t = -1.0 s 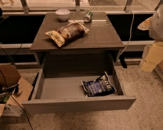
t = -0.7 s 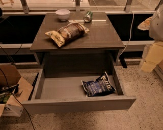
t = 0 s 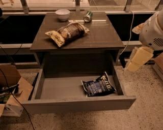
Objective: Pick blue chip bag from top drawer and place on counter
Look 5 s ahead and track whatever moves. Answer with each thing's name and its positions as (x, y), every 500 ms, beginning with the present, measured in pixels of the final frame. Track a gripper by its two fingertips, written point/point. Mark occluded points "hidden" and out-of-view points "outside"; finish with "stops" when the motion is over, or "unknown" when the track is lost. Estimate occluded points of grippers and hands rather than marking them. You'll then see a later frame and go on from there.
robot gripper: (132, 30)/(128, 72) (134, 33)/(135, 79) (141, 41)/(154, 99) (136, 50)/(149, 106) (135, 50)/(147, 105) (124, 47)/(129, 96) (112, 46)/(114, 87) (108, 48)/(109, 83) (107, 51)/(106, 84) (109, 56)/(108, 85) (112, 61)/(110, 87)

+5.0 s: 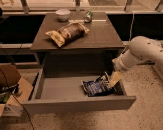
blue chip bag: (99, 86) (99, 86) (97, 87) (95, 87) (96, 84) (99, 73) (103, 60) (103, 38) (102, 22) (97, 23) (99, 29)
robot gripper: (112, 61)/(110, 87) (107, 69)/(106, 92) (103, 76)/(102, 94) (101, 79)/(100, 93) (101, 79)/(100, 86) (105, 70)/(104, 77) (109, 58)/(108, 64) (109, 37)/(108, 42) (106, 22)/(105, 27) (101, 23)/(101, 28) (102, 23)/(100, 30)

